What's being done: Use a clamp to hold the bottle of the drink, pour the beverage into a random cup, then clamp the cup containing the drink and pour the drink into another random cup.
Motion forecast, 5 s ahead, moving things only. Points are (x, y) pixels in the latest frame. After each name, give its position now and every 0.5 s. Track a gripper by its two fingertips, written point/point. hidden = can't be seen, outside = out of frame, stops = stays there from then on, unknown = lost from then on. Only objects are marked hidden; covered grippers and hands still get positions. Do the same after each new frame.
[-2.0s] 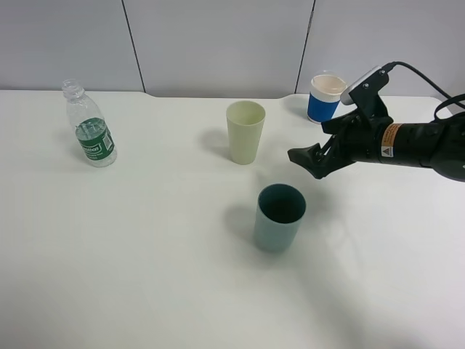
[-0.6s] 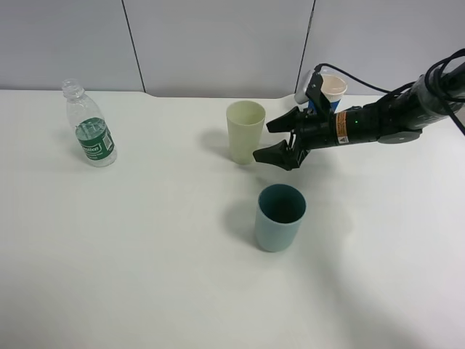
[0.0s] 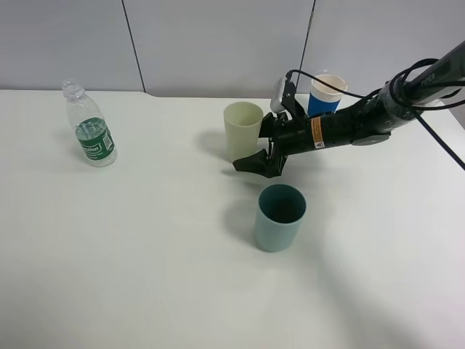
pale yellow-green cup: (243, 133) (243, 133) (242, 134) (242, 134) (242, 134) (241, 134) (241, 132) (243, 128) (245, 124) (251, 113) (259, 97)
black robot gripper: (233, 163)/(246, 132) (228, 157)/(239, 127) (224, 159)/(235, 129) (219, 158)/(231, 129) (217, 155)/(229, 128) (217, 148)/(228, 127) (221, 147)/(228, 126) (226, 149)/(229, 123) (231, 151)/(229, 121) (237, 144)/(232, 110) (245, 130)/(237, 93)

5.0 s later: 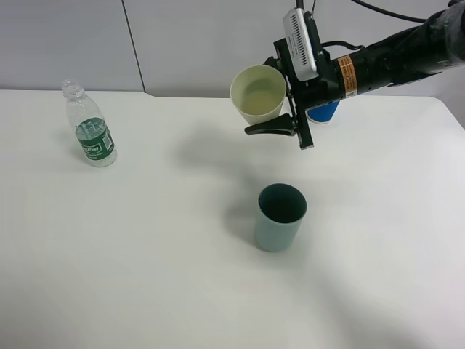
pale yellow-green cup: (259, 97) (271, 120) (291, 135) (284, 141) (282, 144) (280, 146) (279, 144) (276, 143) (273, 142) (269, 141) (264, 131)
black robot gripper: (245, 130)/(237, 93) (256, 152)/(243, 108) (272, 161)/(258, 116) (267, 160)/(250, 121) (266, 156)/(247, 124) (265, 154)/(246, 126) (263, 152)/(244, 127) (260, 147)/(240, 128) (256, 142)/(238, 130) (253, 136)/(235, 132) (248, 131)/(232, 118)

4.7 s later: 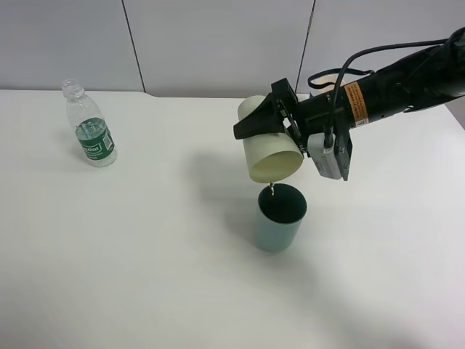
pale yellow-green cup: (268, 140) (261, 123) (254, 106) (238, 85) (223, 64) (214, 82) (215, 110) (219, 125) stops
black robot gripper: (251, 134)/(234, 132) (245, 129)/(231, 107) (238, 124)/(227, 81) (218, 101)/(218, 71) (198, 79)/(209, 61) (191, 95)/(205, 82) (195, 121)/(208, 107) (199, 133)/(212, 118) (196, 127)/(214, 107) (198, 115)/(219, 93) (241, 61)/(259, 49)

